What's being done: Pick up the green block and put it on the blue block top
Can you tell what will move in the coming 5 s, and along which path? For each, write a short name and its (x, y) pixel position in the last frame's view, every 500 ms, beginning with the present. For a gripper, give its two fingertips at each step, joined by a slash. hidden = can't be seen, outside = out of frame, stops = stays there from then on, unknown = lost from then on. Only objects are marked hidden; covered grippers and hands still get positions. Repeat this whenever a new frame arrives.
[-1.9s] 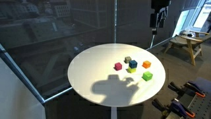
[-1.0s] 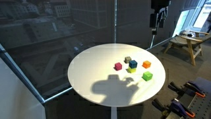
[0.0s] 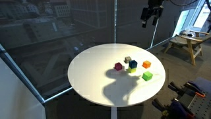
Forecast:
gripper: (154, 26)/(144, 28) (147, 29)/(137, 31) (141, 36)/(132, 38) (139, 41)/(130, 43) (140, 42)/(131, 44) (145, 45)/(136, 47) (151, 47)/(142, 50) (157, 50)/(148, 53) (162, 53)/(152, 55) (163, 56)/(154, 59) (163, 56)/(154, 59)

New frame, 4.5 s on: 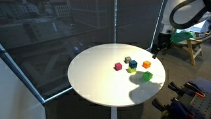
gripper: (163, 55)/(154, 59) (163, 56)/(154, 59) (162, 57)/(153, 61) (159, 61)/(150, 64) (158, 64)/(150, 67) (159, 66)/(150, 69) (159, 67)/(151, 71) (159, 69)/(151, 72) (157, 69)/(149, 72) (155, 70)/(147, 74) (153, 72)/(146, 75)

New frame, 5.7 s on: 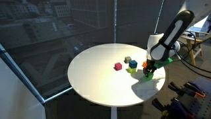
green block: (148, 76) (149, 75) (149, 74) (149, 69) (148, 66) (148, 63) (148, 61) (148, 61) (148, 61) (147, 60) (146, 57)
gripper: (152, 75)/(147, 77) (152, 75)/(147, 77) (152, 73)/(148, 75) (152, 68)/(148, 70) (151, 63)/(147, 65) (151, 60)/(147, 62) (151, 60)/(147, 62) (151, 60)/(147, 62) (151, 60)/(147, 62) (151, 60)/(146, 62) (149, 57)/(145, 59)

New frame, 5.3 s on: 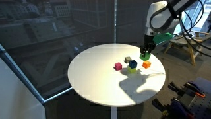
green block: (145, 56) (143, 54) (141, 52) (138, 51) (136, 53) (135, 55) (135, 57) (135, 59) stops
gripper: (148, 55)/(144, 57) (148, 53)/(143, 55) (145, 51)/(140, 53) (142, 50)/(137, 52) (139, 52)/(134, 53) (138, 54)/(134, 56) (138, 56)/(134, 58) (138, 57)/(134, 59) (138, 57)/(134, 59) (140, 56)/(132, 59) (140, 54)/(132, 57)

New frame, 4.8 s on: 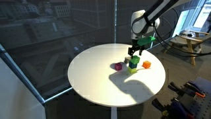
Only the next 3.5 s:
gripper: (140, 55)/(132, 58) (140, 51)/(132, 54) (142, 47)/(134, 50) (146, 45)/(137, 47) (150, 42)/(141, 45) (152, 41)/(144, 45) (155, 40)/(148, 44) (158, 40)/(150, 43)

